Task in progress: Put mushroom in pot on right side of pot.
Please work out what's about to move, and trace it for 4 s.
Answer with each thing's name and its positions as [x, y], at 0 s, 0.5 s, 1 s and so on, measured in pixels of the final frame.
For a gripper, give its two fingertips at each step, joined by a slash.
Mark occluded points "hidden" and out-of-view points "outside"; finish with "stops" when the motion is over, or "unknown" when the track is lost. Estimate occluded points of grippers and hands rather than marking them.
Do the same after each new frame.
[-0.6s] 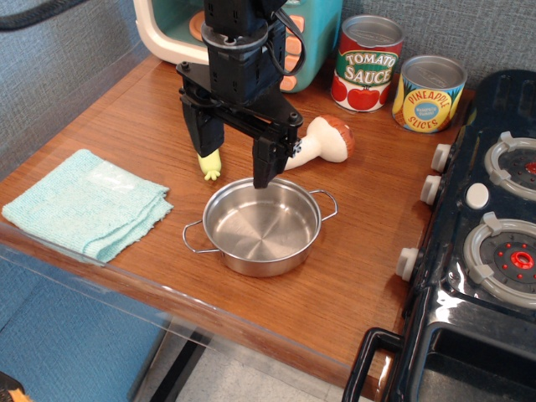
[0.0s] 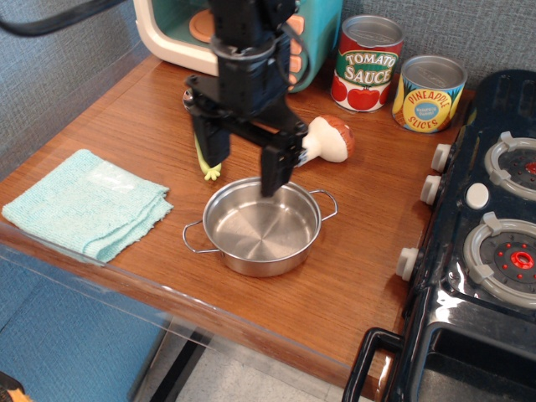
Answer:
plush mushroom with red-brown cap: [317, 143] [317, 143] [317, 143] [316, 139] [315, 131] [311, 130] [289, 157] [295, 191] [309, 221]
black robot gripper: [214, 163]/[270, 194] [259, 142]/[310, 171] [304, 121]/[351, 147] [320, 110]/[363, 134] [316, 107]/[356, 128] [310, 109]/[347, 129] [293, 136]/[330, 158] [274, 141]/[318, 169] [261, 130]/[312, 164]

